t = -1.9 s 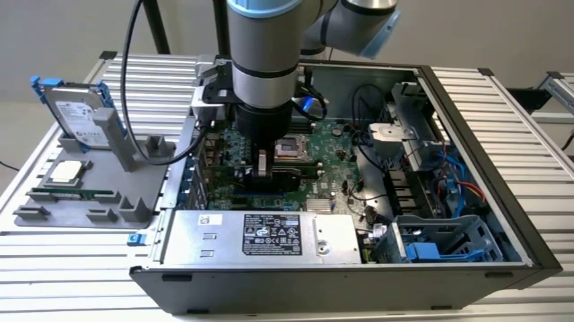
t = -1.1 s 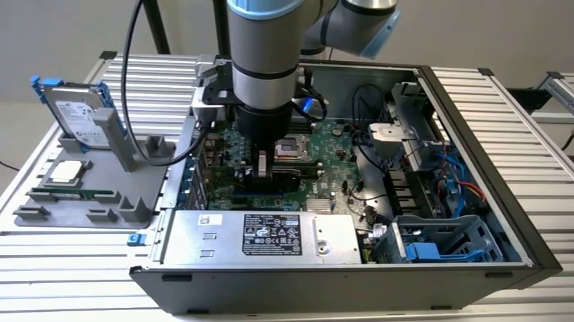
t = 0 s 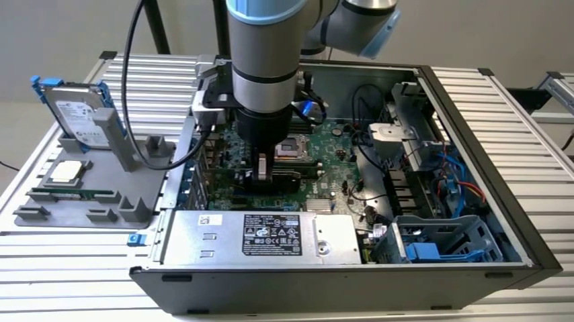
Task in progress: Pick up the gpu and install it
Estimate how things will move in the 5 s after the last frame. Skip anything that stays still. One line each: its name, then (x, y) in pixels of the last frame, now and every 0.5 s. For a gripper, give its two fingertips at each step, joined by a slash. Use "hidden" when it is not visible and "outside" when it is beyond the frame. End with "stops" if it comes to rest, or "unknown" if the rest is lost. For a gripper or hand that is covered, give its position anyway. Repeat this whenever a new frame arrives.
gripper: (260, 185)/(260, 185) (260, 187)/(260, 187) (260, 187)/(260, 187) (260, 172)/(260, 197) (260, 163)/(260, 203) (260, 160)/(261, 200) (260, 151)/(261, 192) (261, 144)/(261, 185) (261, 137)/(262, 178) (261, 162)/(261, 162) (261, 162)/(261, 162)

